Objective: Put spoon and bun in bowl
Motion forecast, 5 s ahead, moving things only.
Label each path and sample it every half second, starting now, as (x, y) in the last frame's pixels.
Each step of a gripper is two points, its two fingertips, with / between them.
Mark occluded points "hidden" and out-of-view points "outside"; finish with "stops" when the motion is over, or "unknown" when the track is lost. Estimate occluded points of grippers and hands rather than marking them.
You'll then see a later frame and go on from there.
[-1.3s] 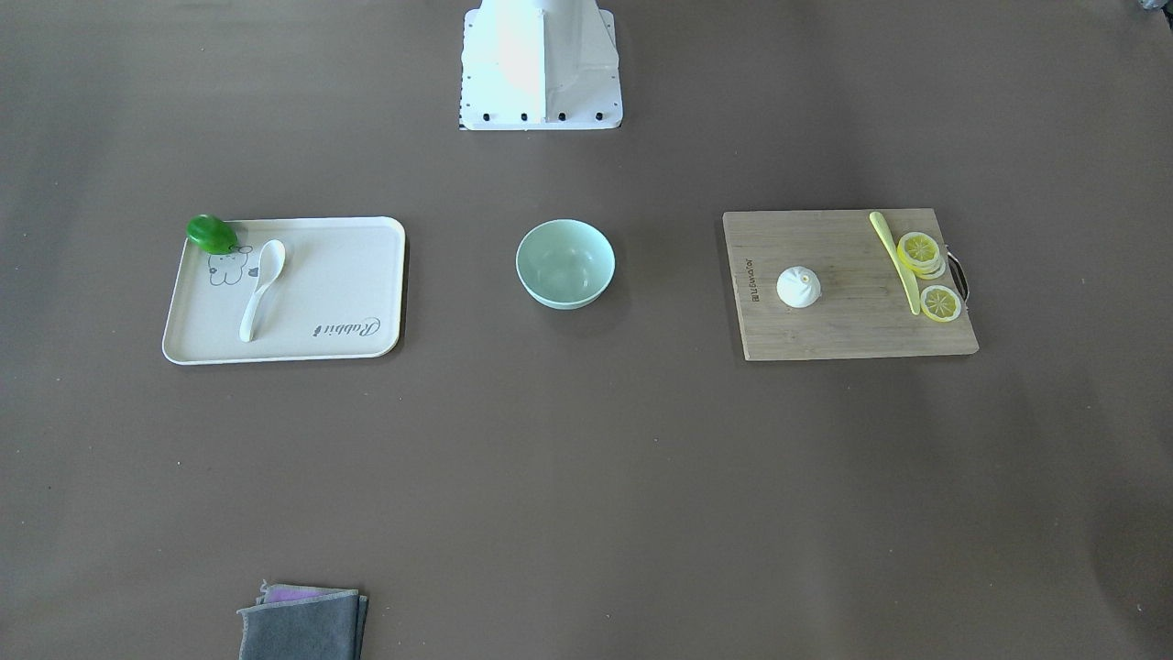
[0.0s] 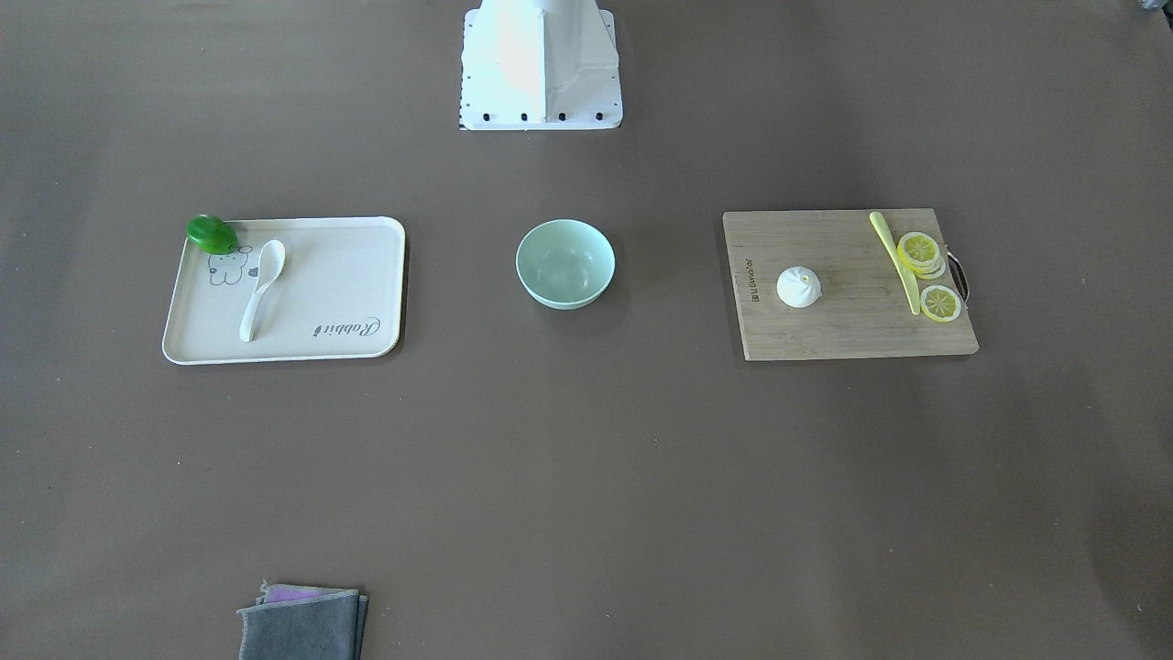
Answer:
white spoon: (262, 288) (262, 288) (262, 288) (262, 288) (262, 288) (262, 288) (262, 288) (262, 288) (267, 286) (272, 285) (320, 276)
robot's left gripper: outside outside outside outside/(1129, 235) (1113, 252)/(1051, 257) (1057, 278)/(991, 281) (1037, 284)/(971, 286) stops
robot's right gripper: outside outside outside outside (118, 256)/(47, 250) (211, 273)/(148, 267) (253, 301)/(199, 295) (279, 301)/(229, 296) (276, 300)/(247, 297) (271, 296)/(266, 296) (312, 291)/(308, 290)

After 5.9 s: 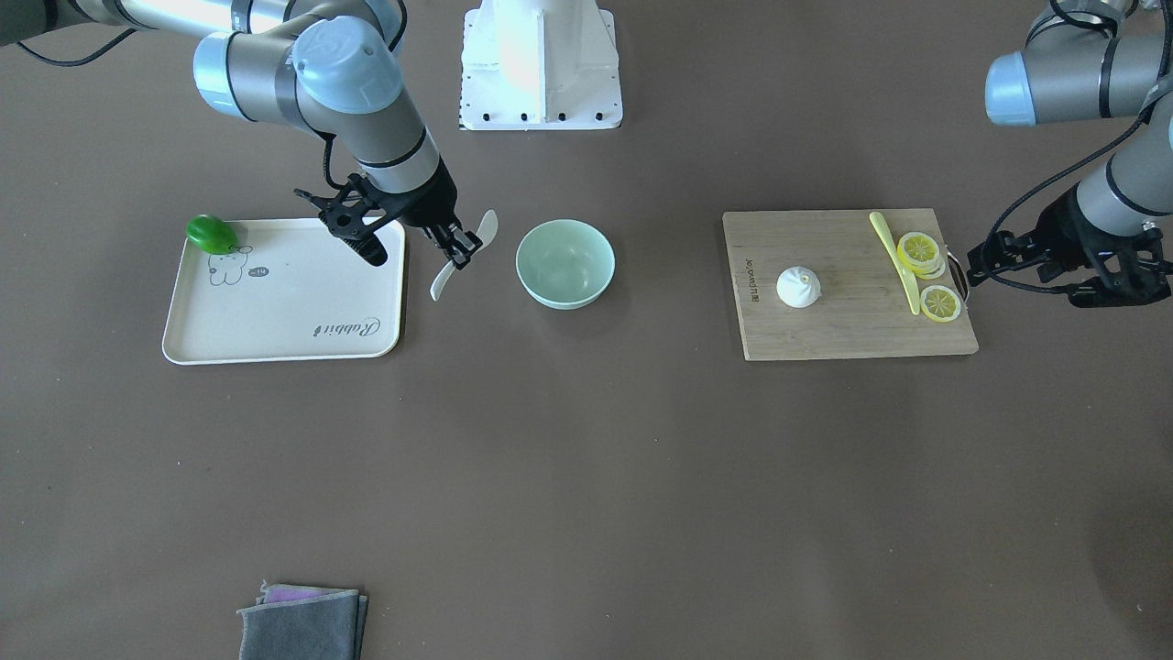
white spoon: (466, 251) (497, 262) (528, 273) (546, 279) stops
white bun: (797, 286) (797, 286) (797, 286) (797, 286) (797, 286) (797, 286) (797, 286) (796, 287) (744, 272) (675, 250) (625, 251)
robot's left gripper: (1040, 277)/(973, 279) (1041, 278)/(974, 281) (1033, 278)/(968, 282) (938, 271)/(881, 284) (829, 256)/(775, 270) (812, 252)/(759, 259) (826, 261)/(773, 264) (819, 276)/(774, 278) (792, 277)/(783, 277) (695, 245)/(688, 246) (592, 217)/(586, 218)
robot's right gripper: (464, 266)/(461, 263) (525, 264)/(522, 261) (539, 270)/(531, 263) (517, 259)/(476, 225) (473, 266)/(424, 231) (440, 265)/(389, 233) (432, 267)/(380, 236) (425, 271)/(372, 241) (403, 272)/(350, 242) (333, 277)/(277, 249) (270, 284)/(212, 258)

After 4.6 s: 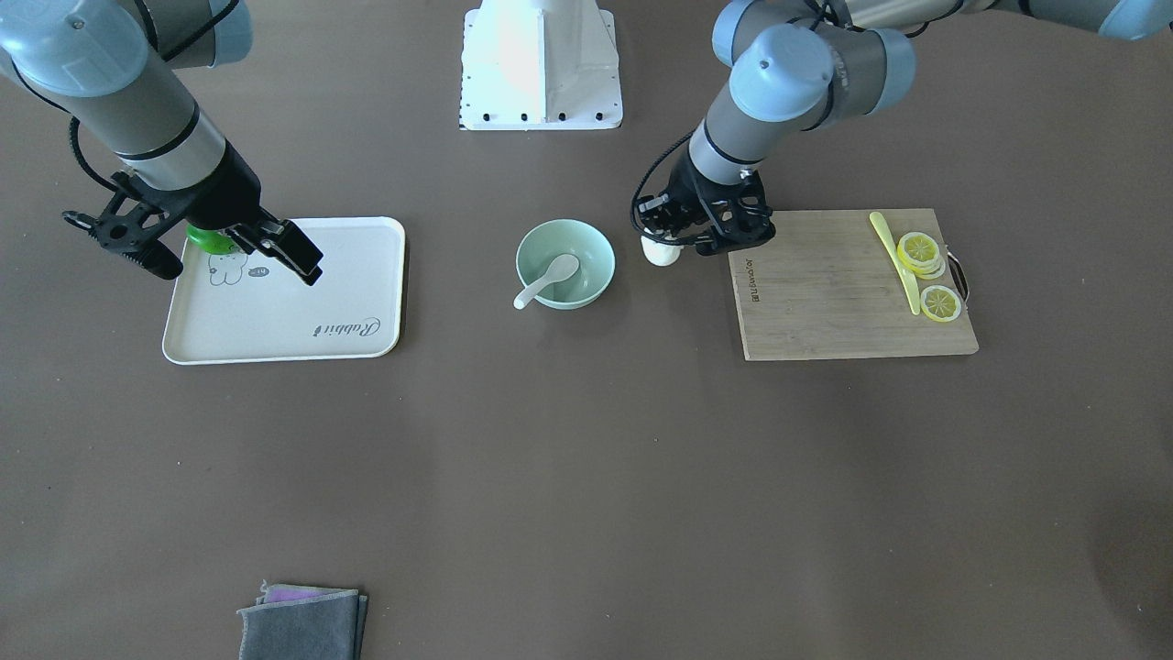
white bun: (662, 246) (617, 252) (574, 259) stops
robot's left gripper: (668, 234)/(660, 235) (585, 219)/(579, 220) (606, 230)/(574, 234) (787, 279)/(721, 278) (1022, 330)/(945, 319) outside/(1130, 310) outside outside outside stops
robot's right gripper: (317, 278)/(261, 251) (265, 284)/(206, 258) (229, 288)/(169, 263) (147, 315)/(79, 296) (35, 336)/outside outside outside outside outside outside outside

